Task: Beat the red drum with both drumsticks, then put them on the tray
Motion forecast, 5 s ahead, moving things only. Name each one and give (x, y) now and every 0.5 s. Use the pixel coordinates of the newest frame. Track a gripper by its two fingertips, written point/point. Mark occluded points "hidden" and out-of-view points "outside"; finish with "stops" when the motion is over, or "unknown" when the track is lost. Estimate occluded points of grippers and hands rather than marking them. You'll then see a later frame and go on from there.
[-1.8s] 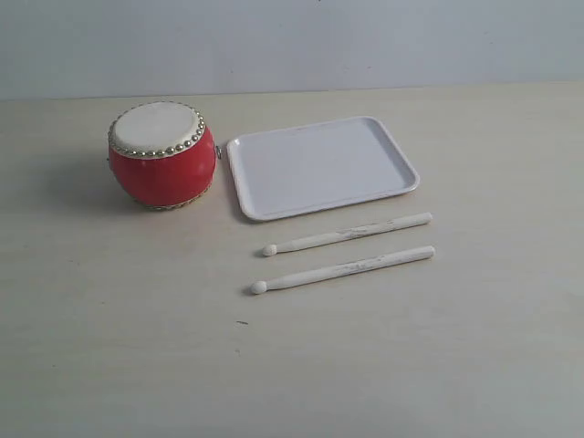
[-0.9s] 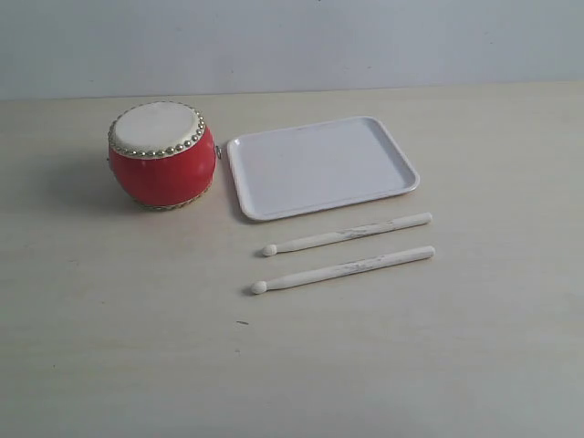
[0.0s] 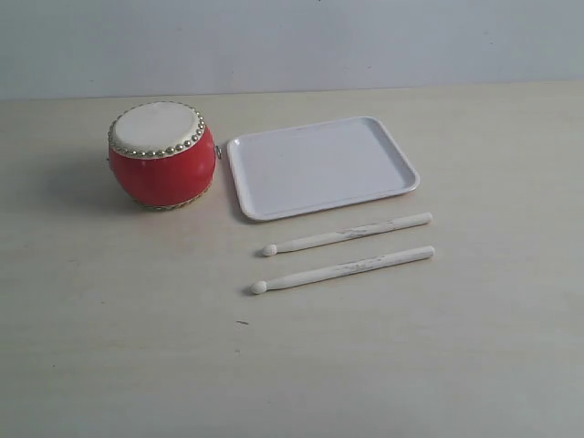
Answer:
robot's left gripper: outside outside outside outside outside outside outside outside outside outside (235, 163)/(236, 163)

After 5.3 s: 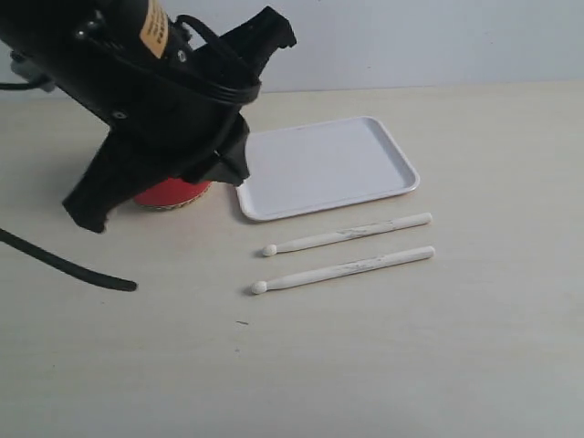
robot's left gripper: (243, 178)/(244, 177) (380, 226)/(380, 225) (386, 274)/(386, 273) (346, 245)/(346, 244) (393, 231)/(393, 230) (380, 273)/(387, 249) (392, 293)/(400, 259) (379, 287)/(383, 256) (362, 284)/(366, 254) (360, 287)/(364, 258) (369, 284)/(370, 271)

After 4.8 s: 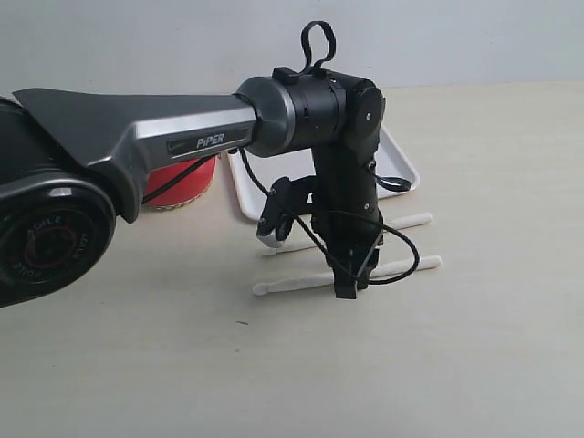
white drumstick: (348, 276) (357, 282) (360, 214) (373, 123) (376, 59) (369, 34) (359, 23) (284, 16) (60, 104) hidden hidden
robot's left gripper: (364, 286)/(366, 262) (369, 288)/(370, 276) (368, 227)/(372, 213) (338, 107)/(354, 96) (414, 42)/(434, 34) (346, 16)/(367, 8) (348, 12)/(369, 4) (268, 7)/(289, 5) (17, 23)/(40, 24) outside outside

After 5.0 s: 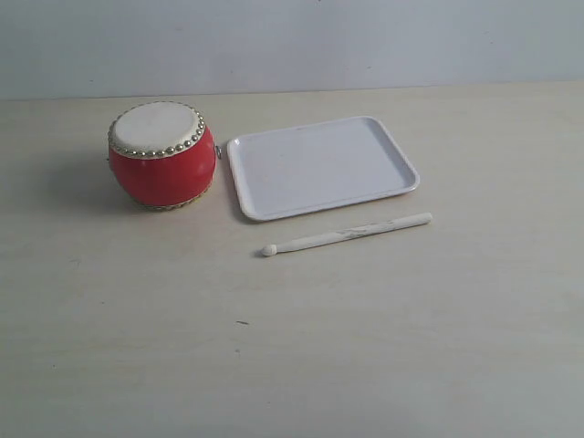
white drumstick: (348, 235) (348, 235) (348, 235) (348, 235) (348, 235) (348, 235) (348, 235) (348, 235) (348, 235) (348, 235) (344, 222)
robot's right gripper: outside outside outside outside outside (542, 103)/(542, 103) (469, 164)/(469, 164) (416, 204)/(414, 190) (374, 221)/(368, 186) (394, 233)/(388, 203) (390, 232)/(387, 221)

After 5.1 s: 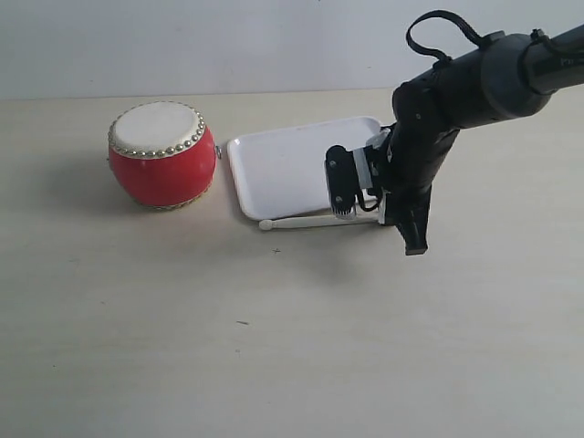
white drumstick: (343, 220) (312, 261) (248, 227) (295, 246) (313, 276) (314, 273) (315, 269) (276, 244) (211, 117) (222, 56) (249, 32)
robot's right gripper: (390, 233)/(388, 222) (362, 265)/(359, 254) (303, 251)/(303, 238) (337, 266)/(339, 253) (356, 292)/(358, 281) (348, 301)/(354, 281) (326, 283)/(330, 271) (287, 261)/(292, 250) (172, 79)/(182, 66) (192, 55)/(203, 42) (243, 47)/(255, 34)

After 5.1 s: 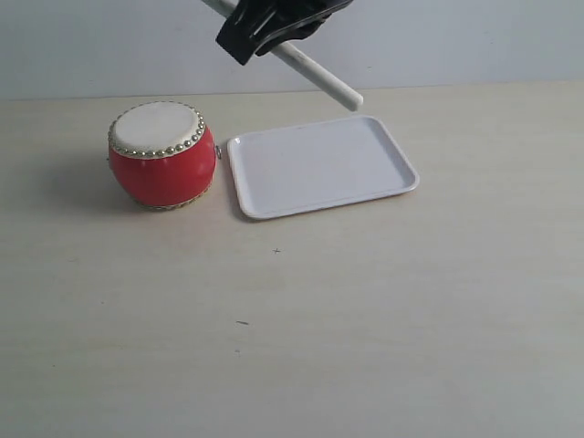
white drumstick: hidden (3, 38) (43, 115) (45, 119) (41, 122) (34, 124) (35, 124) (43, 124) (45, 126) (51, 124) (57, 122)
white drumstick: (255, 29) (255, 70) (235, 91) (256, 104) (259, 105) (251, 98) (240, 93) (237, 104) (247, 123) (249, 119) (251, 117)
robot's left gripper: outside outside (38, 123)/(49, 137) (57, 137)/(67, 152) (23, 115)/(30, 131) (32, 106)/(40, 121) (18, 108)/(23, 124) (8, 101)/(14, 118) (16, 146)/(28, 160) (19, 146)/(28, 160) (28, 165)/(36, 179)
robot's right gripper: (249, 47)/(261, 34) (264, 94)/(274, 81) (248, 112)/(256, 100) (267, 138)/(275, 126) (285, 127)/(289, 114) (275, 107)/(277, 93) (234, 89)/(232, 74) (249, 97)/(248, 82) (262, 133)/(264, 120) (261, 125)/(263, 111) (261, 124)/(263, 111)

